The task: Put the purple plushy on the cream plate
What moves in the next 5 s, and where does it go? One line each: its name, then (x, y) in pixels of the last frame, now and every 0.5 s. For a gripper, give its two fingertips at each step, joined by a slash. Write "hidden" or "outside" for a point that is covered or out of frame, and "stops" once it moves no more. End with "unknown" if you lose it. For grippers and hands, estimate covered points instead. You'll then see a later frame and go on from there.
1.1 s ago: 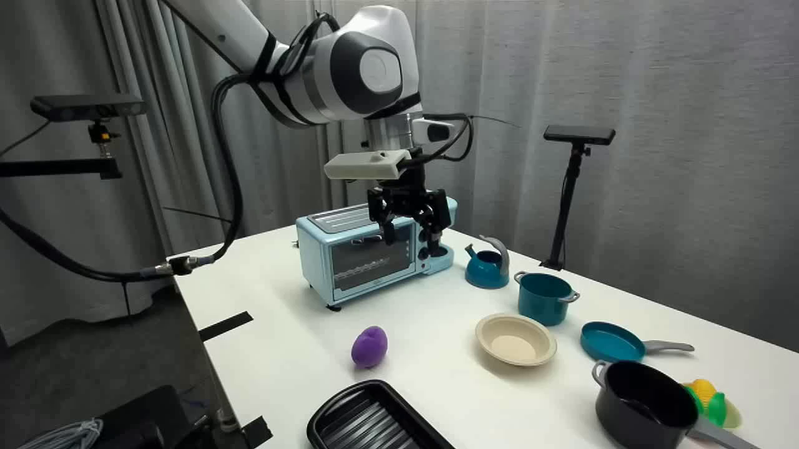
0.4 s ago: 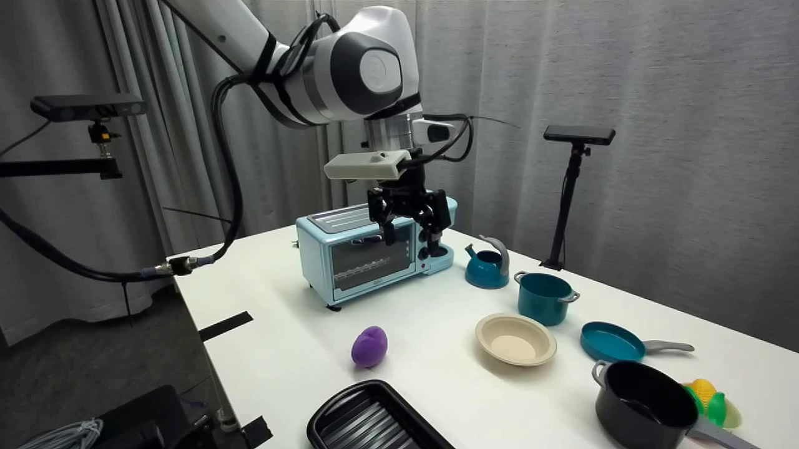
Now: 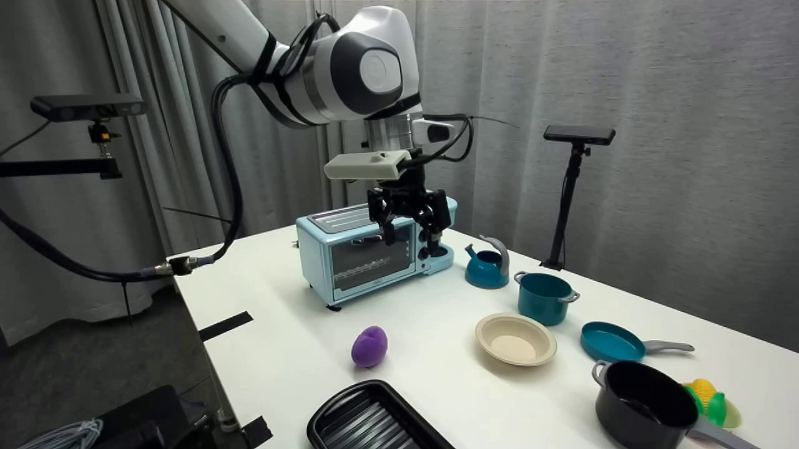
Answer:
purple plushy: (370, 347) (370, 347) (370, 347) (370, 347) (369, 345) (367, 342) (394, 319) (427, 291) (467, 294) (494, 311) (504, 332)
gripper: (434, 252)/(394, 245) (433, 252)/(394, 245) (408, 266)/(370, 256) (387, 305)/(350, 294) (380, 340)/(343, 329) (383, 344)/(352, 338) (392, 335)/(378, 332) (434, 296)/(424, 294) (479, 284)/(469, 282) (509, 317)/(499, 314) (515, 334)/(504, 331)

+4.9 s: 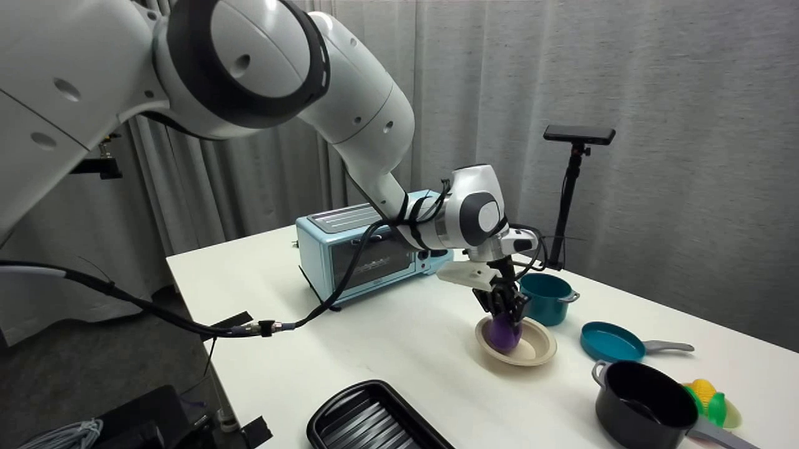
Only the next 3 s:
purple plushy: (503, 332) (512, 333) (522, 334) stops
gripper: (514, 334)/(505, 331) (526, 320)/(502, 313) (535, 305)/(503, 295) (553, 315)/(519, 304) (547, 316)/(513, 303) stops

